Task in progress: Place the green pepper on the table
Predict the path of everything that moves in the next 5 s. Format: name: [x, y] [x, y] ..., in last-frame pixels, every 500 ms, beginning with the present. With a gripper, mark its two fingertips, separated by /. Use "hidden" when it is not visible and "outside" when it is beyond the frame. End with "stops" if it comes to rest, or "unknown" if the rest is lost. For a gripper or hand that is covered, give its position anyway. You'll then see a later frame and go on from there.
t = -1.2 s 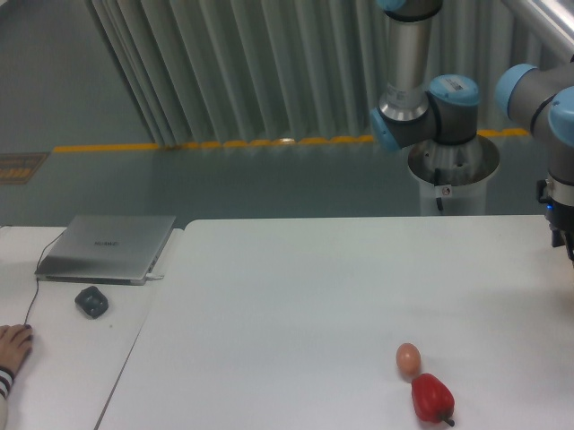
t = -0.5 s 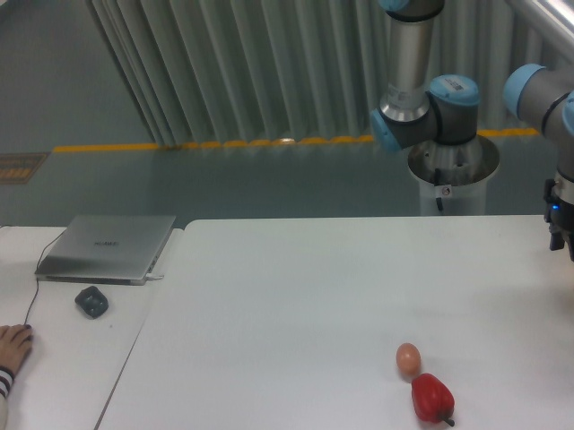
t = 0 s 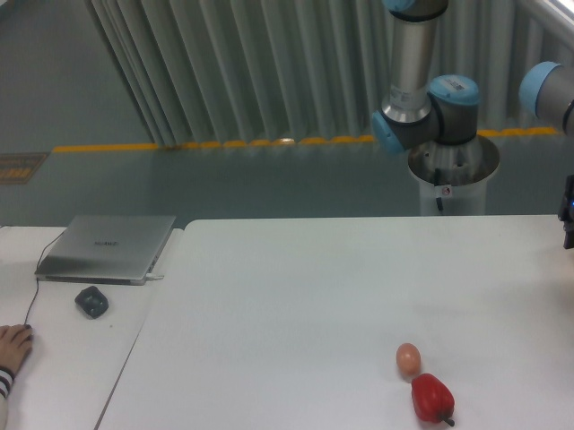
gripper: outside/[572, 247] outside outside outside outside outside outside outside outside stops

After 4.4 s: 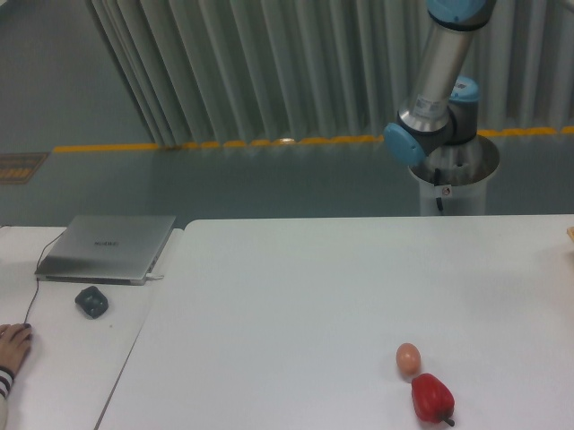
green bell pepper: hidden hidden hidden hidden hidden hidden hidden [537, 296] [509, 317] [497, 322] [485, 327]
gripper: outside outside outside outside outside outside outside/[564, 257] [554, 304]/[524, 288] [518, 323]/[492, 308] [521, 327]/[482, 303] [530, 328]/[482, 300]

